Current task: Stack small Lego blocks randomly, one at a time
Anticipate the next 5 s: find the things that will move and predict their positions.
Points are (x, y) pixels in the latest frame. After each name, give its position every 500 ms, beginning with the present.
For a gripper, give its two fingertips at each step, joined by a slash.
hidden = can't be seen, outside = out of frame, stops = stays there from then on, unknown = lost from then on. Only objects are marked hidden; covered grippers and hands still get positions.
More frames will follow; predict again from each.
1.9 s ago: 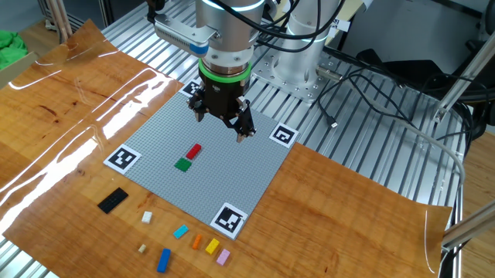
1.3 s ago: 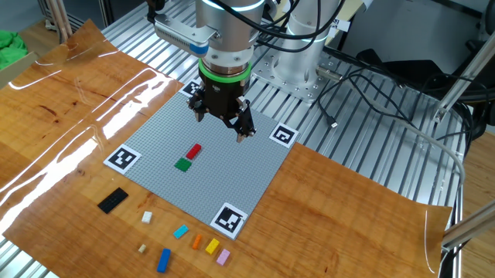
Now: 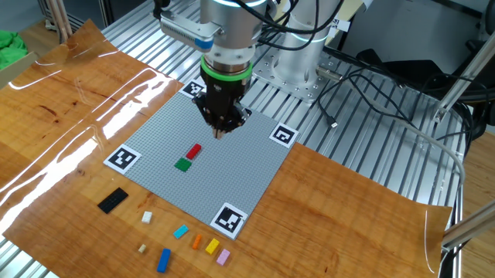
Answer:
gripper: (222, 137)/(217, 135) (213, 142)/(213, 142) (202, 155)/(202, 155) (189, 168)/(189, 168) (176, 177)/(176, 177) (166, 183)/(166, 183) (166, 184)/(166, 184) (167, 183)/(167, 183) (166, 184)/(166, 184) (167, 195)/(160, 191) (158, 206)/(151, 202)

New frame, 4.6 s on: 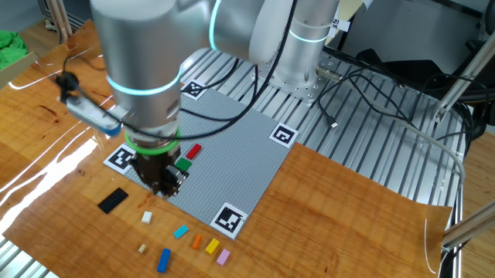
white Lego brick: (147, 218) (147, 218) (147, 218) (147, 218) (147, 218) (147, 218) (145, 218) (144, 217) (145, 212) (151, 200) (152, 201)
gripper: (165, 199)/(157, 195) (157, 209)/(149, 206) (151, 216)/(143, 213) (150, 217)/(142, 215) (150, 218)/(143, 215) (151, 218)/(143, 216) (151, 219)/(143, 217) (149, 218)/(144, 217) (150, 210)/(145, 208) (157, 201)/(152, 198) (157, 201)/(152, 199)

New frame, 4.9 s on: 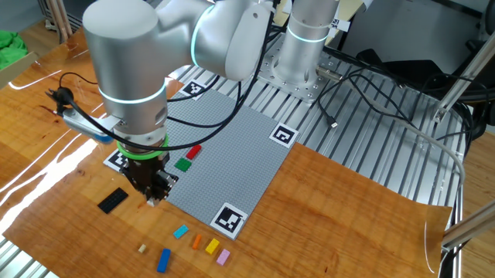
white Lego brick: (152, 201) (152, 200) (153, 200) (152, 191) (162, 178) (168, 176) (169, 175) stops
gripper: (157, 202)/(152, 200) (157, 202)/(152, 199) (157, 201)/(153, 198) (156, 191)/(152, 189) (166, 179)/(162, 177) (172, 176)/(168, 174) (174, 175)/(171, 172) stops

